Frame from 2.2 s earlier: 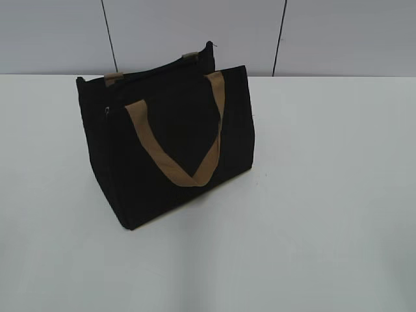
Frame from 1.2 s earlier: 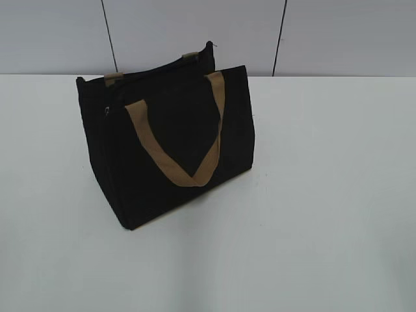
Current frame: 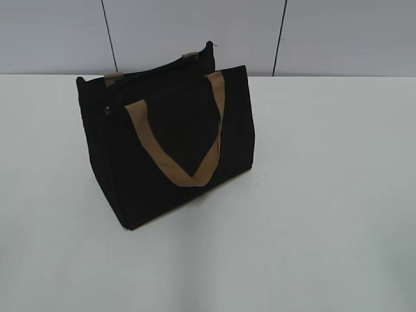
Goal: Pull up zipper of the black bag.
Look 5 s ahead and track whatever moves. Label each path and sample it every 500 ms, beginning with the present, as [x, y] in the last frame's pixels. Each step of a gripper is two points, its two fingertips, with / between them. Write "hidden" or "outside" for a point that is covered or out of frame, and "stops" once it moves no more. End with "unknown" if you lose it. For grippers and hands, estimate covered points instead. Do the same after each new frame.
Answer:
metal zipper pull: [107, 111] [107, 111] [107, 111] [107, 111] [107, 111] [107, 111] [107, 111] [107, 111] [107, 111] [107, 111] [98, 109]
robot's left gripper: outside outside outside [21, 119]/[44, 133] [60, 144]/[76, 157] [76, 155]/[88, 170] [88, 154]/[99, 168] [104, 148]/[114, 163] [109, 156]/[118, 169] [114, 163]/[121, 174] [114, 168]/[116, 170]

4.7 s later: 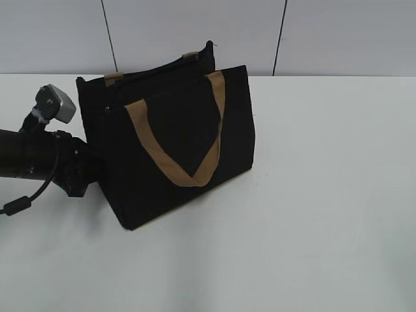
metal zipper pull: [107, 111] [90, 107] [103, 93] [104, 93] [104, 92] [105, 94] [105, 96] [105, 97] [106, 100] [106, 102] [116, 88]
robot's left gripper: [116, 167]/[119, 171] [108, 151]/[110, 153] [78, 103]/[81, 105] [68, 93]/[71, 96] [60, 106]/[63, 108] [53, 97]/[56, 100] [51, 94]/[54, 96] [51, 93]/[54, 96] [51, 93]/[54, 96] [51, 93]/[54, 96] [44, 106]/[47, 110]
robot's right gripper: outside outside outside [409, 30]/outside [218, 6]/outside [110, 78]/[131, 66] [87, 93]/[112, 85] [98, 99]/[119, 91] [99, 105]/[116, 99] [112, 105]/[112, 105] [122, 81]/[122, 81]

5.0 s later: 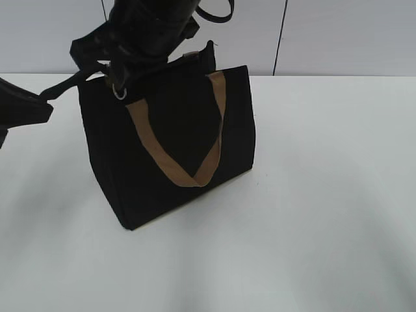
metal zipper pull: [117, 86] [132, 89] [168, 74] [209, 60] [204, 65] stops
robot's left gripper: [43, 109]/[46, 112] [21, 133]/[24, 135] [6, 131]/[9, 133] [9, 128]/[13, 130] [4, 111]/[34, 123] outside outside outside outside stops
robot's right gripper: [125, 80]/[125, 80] [139, 78]/[139, 78] [176, 65]/[176, 65] [221, 54]/[221, 54] [232, 37]/[257, 26] [334, 26]/[362, 17] outside outside outside outside outside

